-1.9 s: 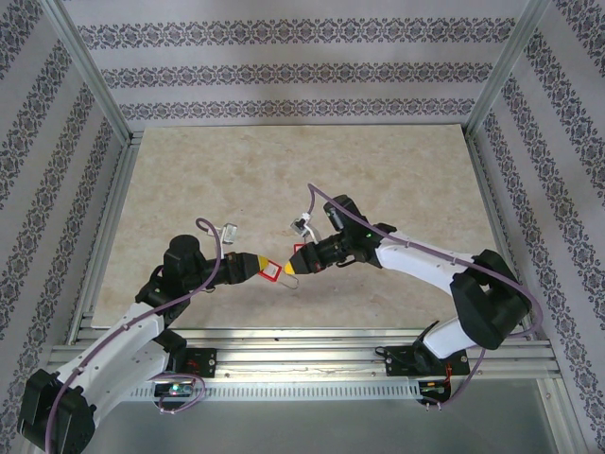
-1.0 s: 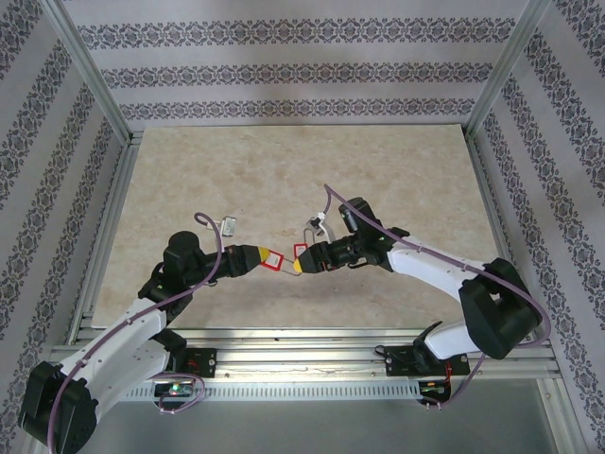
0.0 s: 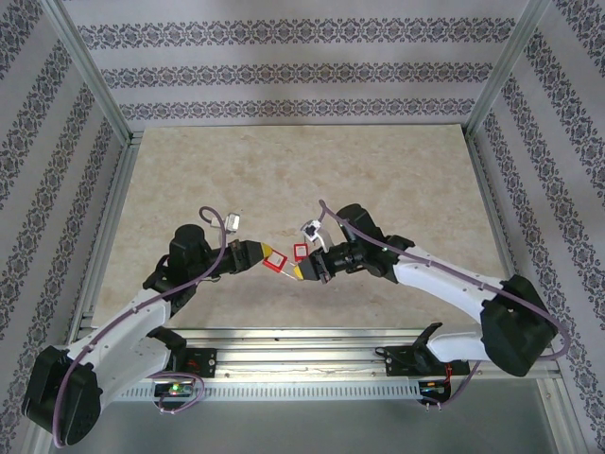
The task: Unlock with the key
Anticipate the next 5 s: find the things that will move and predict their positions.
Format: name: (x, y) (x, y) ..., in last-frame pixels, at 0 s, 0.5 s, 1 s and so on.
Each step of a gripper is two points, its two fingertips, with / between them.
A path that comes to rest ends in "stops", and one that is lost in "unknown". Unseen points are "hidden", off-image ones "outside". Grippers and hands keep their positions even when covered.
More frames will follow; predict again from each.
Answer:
red padlock with key: (281, 265) (285, 266) (285, 268) (280, 269) (263, 273) (256, 281) (250, 275) (255, 277) stops
robot's left gripper: (269, 251)/(270, 250) (273, 251)/(275, 249) (274, 253)/(275, 252) (267, 254)/(268, 253) (244, 257)/(246, 257) (243, 268)/(244, 267) (233, 261)/(234, 261) (236, 261)/(237, 262) stops
robot's right gripper: (294, 272)/(294, 272) (300, 272)/(300, 272) (301, 270)/(301, 270) (295, 272)/(305, 258) (292, 272)/(311, 253) (291, 271)/(310, 252) (290, 267)/(310, 249) (285, 272)/(305, 257) (275, 265)/(296, 254) (255, 268)/(275, 279) (249, 277)/(264, 297)

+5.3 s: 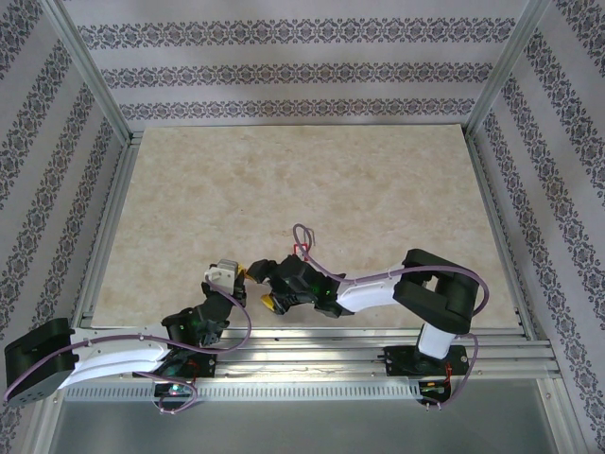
red padlock with key: (255, 278) (257, 278) (258, 279) (257, 277) (258, 276) (260, 273) (255, 269) (251, 266) stops
robot's left gripper: (236, 264)/(238, 264) (239, 265)/(241, 266) (241, 266)/(243, 266) (234, 266)/(258, 276) (232, 256)/(265, 265) (219, 253)/(254, 258) (213, 256)/(249, 260) (215, 268)/(249, 269) (226, 273)/(256, 275) (235, 273)/(263, 273) (238, 271)/(265, 270)
robot's right gripper: (249, 274)/(262, 296) (250, 266)/(259, 288) (244, 261)/(250, 278) (248, 264)/(248, 265) (255, 269)/(256, 272) (253, 259)/(261, 268) (260, 260)/(273, 272) (288, 245)/(310, 253) (292, 243)/(314, 244) (296, 243)/(314, 244) (299, 245)/(314, 246)

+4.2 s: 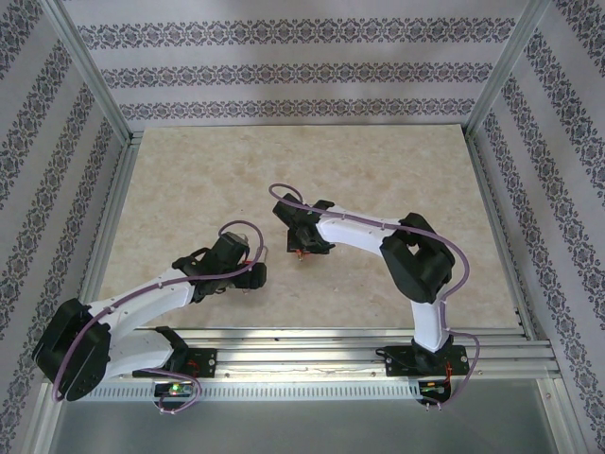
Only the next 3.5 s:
red padlock with key: (304, 242) (305, 243) (305, 243) (301, 256) (297, 267) stops
robot's left gripper: (230, 271)/(260, 273) (237, 274)/(265, 274) (237, 271)/(265, 270) (227, 265)/(257, 262) (201, 252)/(232, 243) (169, 232)/(202, 223) (167, 219)/(199, 216) (176, 208)/(207, 207)
robot's right gripper: (298, 246)/(317, 247) (297, 243)/(314, 244) (301, 244)/(312, 245) (293, 268)/(303, 268) (285, 272)/(309, 273) (377, 213)/(411, 217) (391, 225)/(423, 226) (400, 200)/(432, 204)

